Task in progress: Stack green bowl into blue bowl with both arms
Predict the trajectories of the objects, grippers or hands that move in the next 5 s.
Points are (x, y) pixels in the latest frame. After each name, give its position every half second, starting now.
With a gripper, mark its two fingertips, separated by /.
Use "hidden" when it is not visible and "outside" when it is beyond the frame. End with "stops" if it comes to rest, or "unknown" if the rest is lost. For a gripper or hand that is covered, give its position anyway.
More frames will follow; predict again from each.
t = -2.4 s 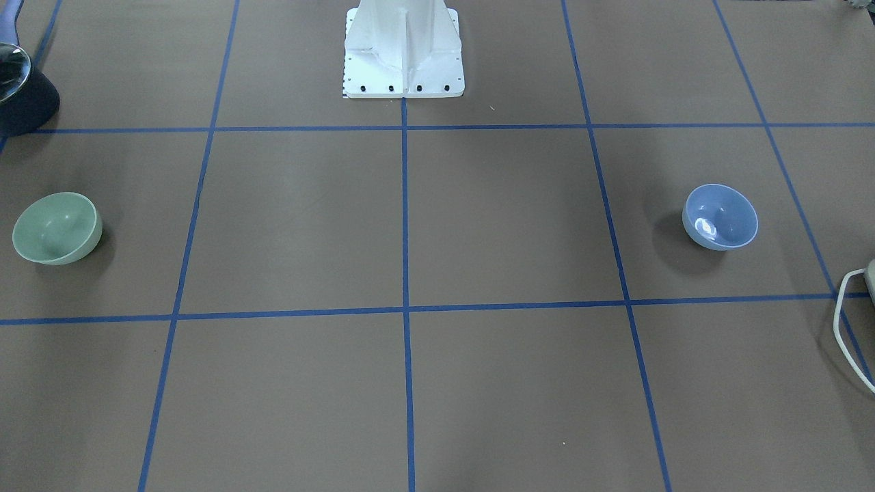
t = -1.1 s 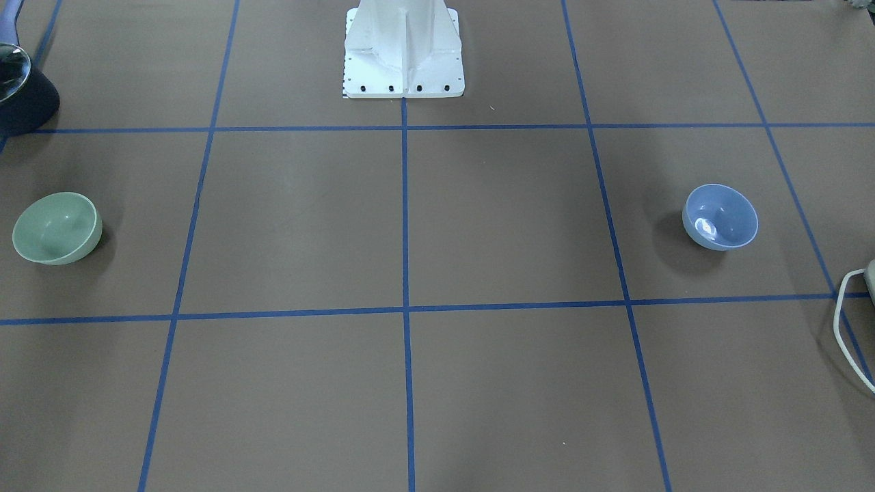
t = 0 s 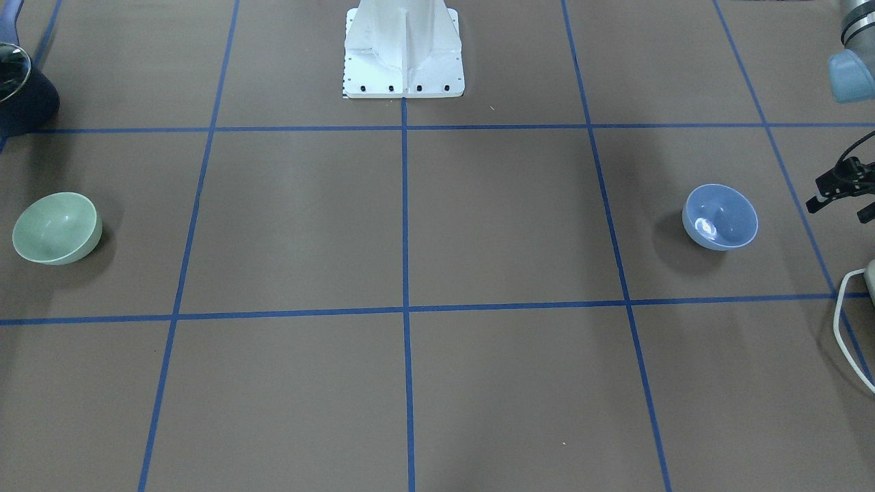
blue bowl: (720, 217) (720, 217) (720, 217) (720, 217) (719, 218) (706, 226) (694, 235) (637, 241) (565, 244) (534, 240) (502, 236)
robot's left gripper: (857, 219)/(810, 209) (822, 228)/(775, 219) (798, 241)/(754, 232) (779, 241)/(738, 232) (760, 239)/(730, 232) (744, 237)/(740, 236) (733, 242)/(731, 241) (676, 251)/(674, 250) (590, 250)/(588, 250) (540, 243)/(538, 242) (520, 237)/(518, 237)
robot's right gripper: outside outside outside outside outside outside (3, 215)/outside (24, 217)/outside (33, 229)/outside stops

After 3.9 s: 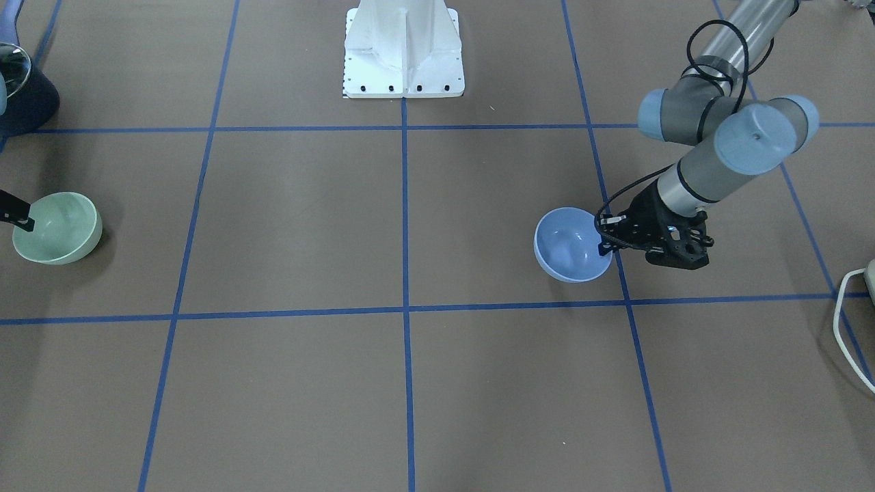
green bowl: (57, 228) (56, 229) (54, 230) (52, 231) (75, 241) (93, 250) (100, 254) (106, 259) (131, 261) (173, 262) (216, 262)
blue bowl: (573, 245) (541, 241) (509, 237) (477, 233) (455, 237) (437, 240) (425, 236) (413, 233) stops
robot's left gripper: (607, 251)/(605, 251) (549, 244)/(546, 244) (523, 238)/(521, 238) (510, 235)/(508, 235) (495, 236)/(493, 235) (468, 241)/(466, 241) (450, 235)/(448, 235) (445, 232)/(443, 232) (451, 230)/(437, 230) (508, 223)/(462, 218) (609, 226)/(561, 216)
robot's right gripper: (32, 226)/outside (35, 237)/outside (32, 236)/outside (23, 237)/(20, 238) (39, 242)/(36, 242) (64, 257)/(61, 258) (70, 262)/(67, 262) (71, 263)/(69, 263) (74, 266)/(71, 266) (92, 270)/(90, 271) (177, 262)/(174, 262)

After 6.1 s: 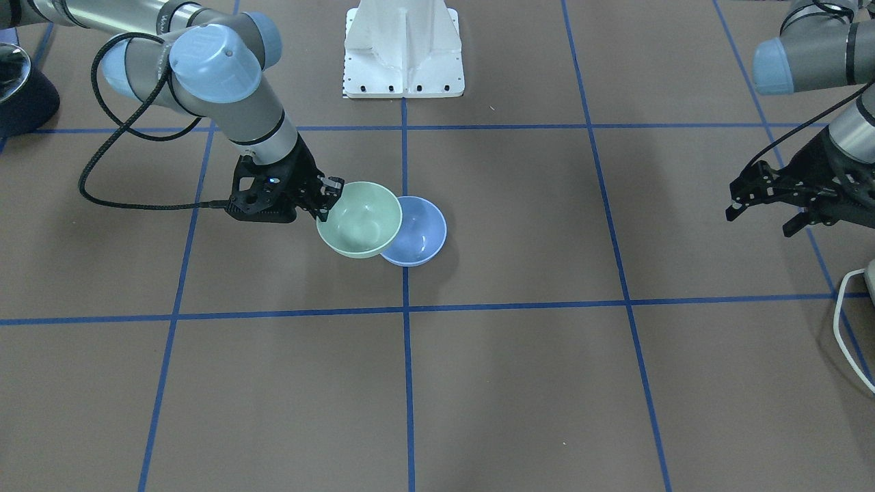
green bowl: (360, 220) (392, 204) (399, 205) (403, 209) (404, 220) (405, 226) stops
robot's left gripper: (795, 230)/(741, 215) (816, 226)/(762, 211) stops
robot's right gripper: (338, 214)/(335, 214) (360, 204)/(357, 204) (366, 210)/(364, 210) (370, 211)/(367, 211) (371, 220)/(368, 220) (371, 230)/(369, 230) (375, 237)/(372, 237) (376, 232)/(373, 232) (372, 228)/(370, 228) (378, 223)/(370, 223) (387, 225)/(348, 225)

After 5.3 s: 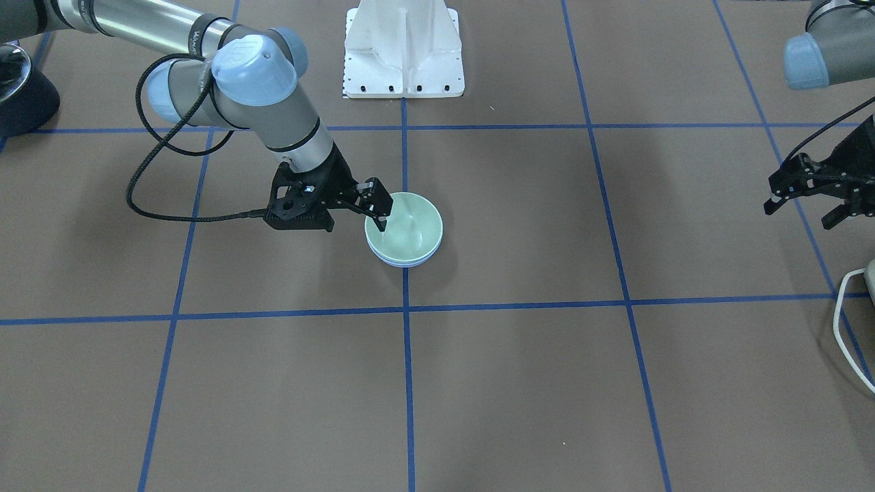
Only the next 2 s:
robot's left gripper: (824, 225)/(769, 211) (862, 229)/(806, 215) outside/(845, 216) outside/(859, 215) outside
robot's right gripper: (362, 241)/(312, 242) (235, 279)/(180, 283) (76, 278)/(19, 285) outside outside

